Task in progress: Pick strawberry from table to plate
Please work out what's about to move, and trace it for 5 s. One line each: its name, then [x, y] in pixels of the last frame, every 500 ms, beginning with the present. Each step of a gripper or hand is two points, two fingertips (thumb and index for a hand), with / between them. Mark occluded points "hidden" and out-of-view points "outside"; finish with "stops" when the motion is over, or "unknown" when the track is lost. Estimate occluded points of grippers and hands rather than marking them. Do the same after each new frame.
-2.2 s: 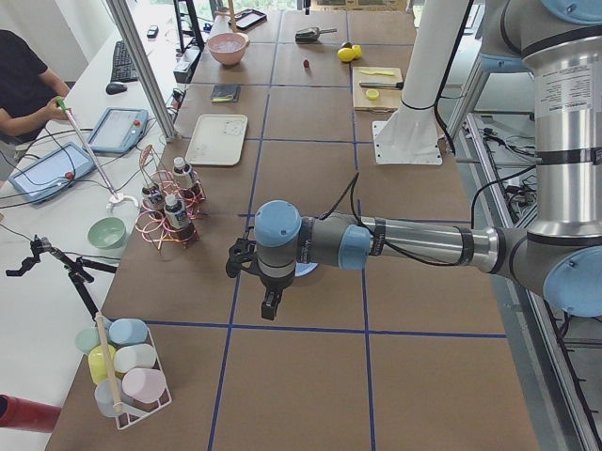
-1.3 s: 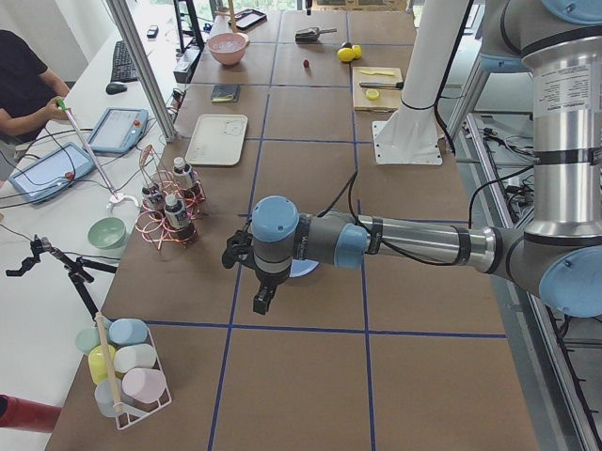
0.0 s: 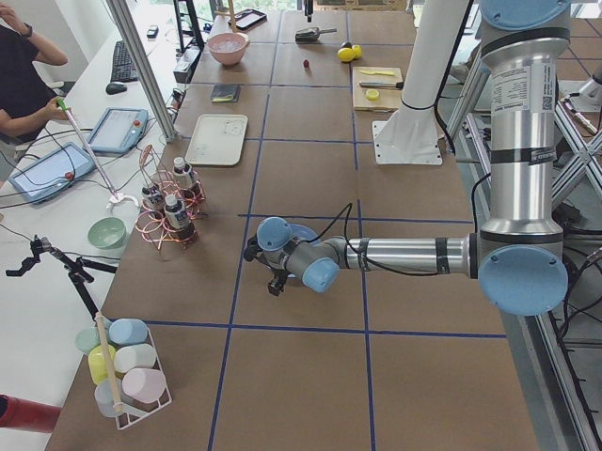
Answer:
blue plate: [293, 250] [293, 250] [293, 250] [292, 249] [290, 215] [288, 181] [304, 148] [313, 130] [311, 134] stops
hand (person in grey shirt) on the right: outside outside outside outside outside [71, 7]/[67, 11] [87, 46]/[84, 54] [105, 74]/[106, 82] [120, 81]/[127, 86] stops
robot's left gripper: [281, 290]/[294, 266] [277, 287]/[289, 264] [278, 285]/[286, 268] [280, 282]/[287, 269] [280, 262]/[281, 259] [284, 203]/[284, 201] [309, 154]/[309, 153] [315, 147]/[315, 146] [312, 150]/[312, 149] [312, 152]/[311, 151] [308, 157]/[308, 147]

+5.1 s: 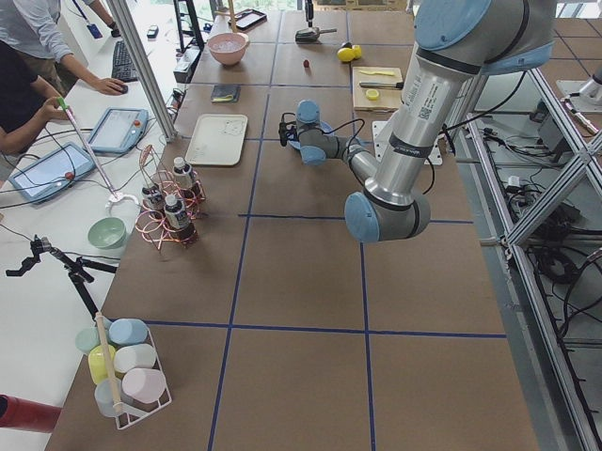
red strawberry: [307, 64] [307, 64] [307, 64] [307, 64] [307, 64] [306, 63] [305, 71] [306, 86] [313, 117] hidden hidden
hand (person in grey shirt) on the right: [120, 82]/[127, 87] [120, 82]/[127, 87] [120, 82]/[127, 87] [120, 82]/[127, 87] [119, 82]/[126, 87] [119, 82]/[126, 87] [115, 80]/[118, 89] [107, 77]/[106, 89] [96, 73]/[93, 81] [104, 76]/[104, 83] [113, 80]/[117, 86]
robot's left gripper: [307, 157]/[306, 145] [302, 157]/[302, 142] [302, 157]/[301, 142] [302, 157]/[301, 142] [302, 157]/[301, 142] [302, 156]/[301, 141] [302, 153]/[301, 138] [294, 163]/[295, 147] [288, 189]/[292, 173] [286, 202]/[291, 185] [285, 202]/[290, 186]
robot's right gripper: [311, 32]/[309, 27] [310, 54]/[309, 46] [307, 69]/[308, 60] [307, 71]/[308, 62] [308, 71]/[308, 63] [307, 70]/[307, 66] [304, 71]/[305, 68] [308, 93]/[310, 90] [315, 123]/[317, 120] [312, 137]/[314, 133] [311, 140]/[314, 136]

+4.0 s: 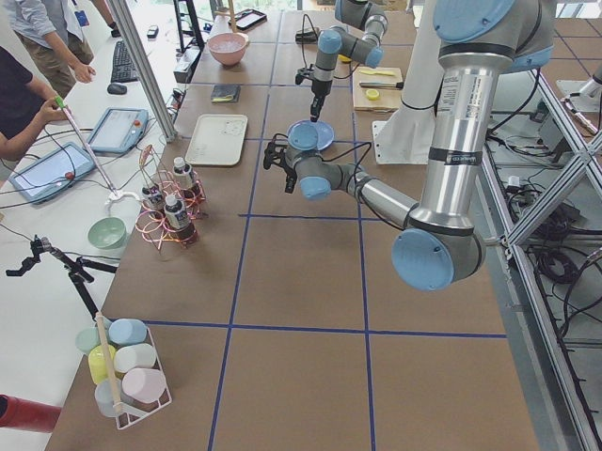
red strawberry: [313, 119] hidden hidden hidden hidden hidden hidden hidden [309, 136] stops
hand (person in grey shirt) on the right: [95, 72]/[92, 81] [104, 76]/[105, 84] [113, 80]/[117, 86] [119, 83]/[126, 88] stops
robot's left gripper: [288, 190]/[292, 174] [286, 202]/[291, 186] [285, 202]/[290, 186] [285, 202]/[290, 186] [285, 202]/[290, 186] [285, 202]/[290, 186] [285, 202]/[290, 186] [284, 203]/[290, 186] [283, 215]/[290, 198] [268, 253]/[279, 237] [253, 292]/[268, 272]
robot's right gripper: [315, 125]/[317, 121] [312, 137]/[314, 134] [311, 140]/[314, 136] [311, 141]/[313, 137] [311, 141]/[313, 137] [311, 143]/[313, 139] [311, 143]/[313, 139] [310, 144]/[315, 134] [307, 124]/[313, 114] [307, 88]/[309, 78] [300, 52]/[298, 43]

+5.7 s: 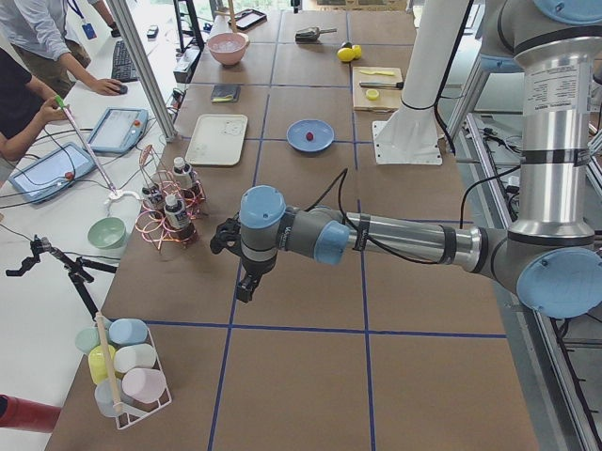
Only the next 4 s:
robot's left gripper: [249, 298]/[265, 271] [265, 312]/[278, 282] [269, 319]/[279, 288] [265, 323]/[275, 292] [266, 335]/[275, 302] [267, 341]/[275, 306] [266, 342]/[275, 308] stops

